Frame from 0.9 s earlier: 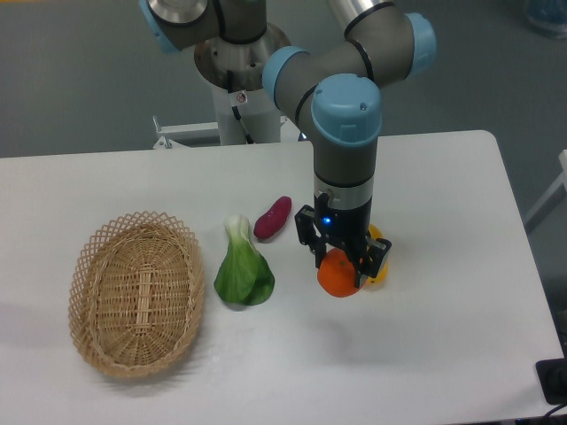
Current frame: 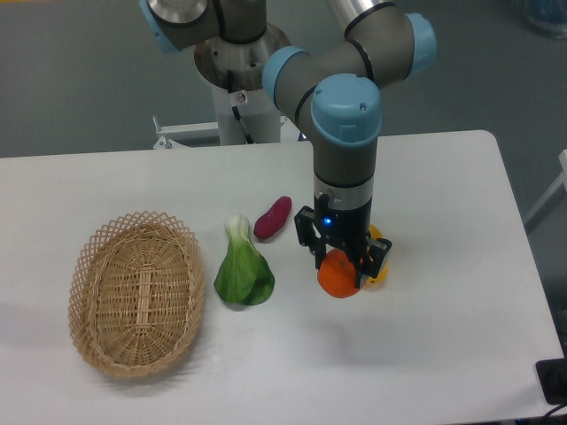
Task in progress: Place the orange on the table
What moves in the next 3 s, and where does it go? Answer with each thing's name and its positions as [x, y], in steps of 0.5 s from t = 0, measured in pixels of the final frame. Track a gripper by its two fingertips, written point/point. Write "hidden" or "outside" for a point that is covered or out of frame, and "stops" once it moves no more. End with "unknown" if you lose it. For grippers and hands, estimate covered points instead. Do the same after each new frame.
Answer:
orange fruit: [340, 274] [340, 280] [330, 289] [321, 288] [317, 290] stops
gripper: [358, 283]/[322, 266] [360, 281]/[320, 274] [348, 288]/[312, 290] [335, 288]/[300, 284] [341, 288]/[296, 283] stops

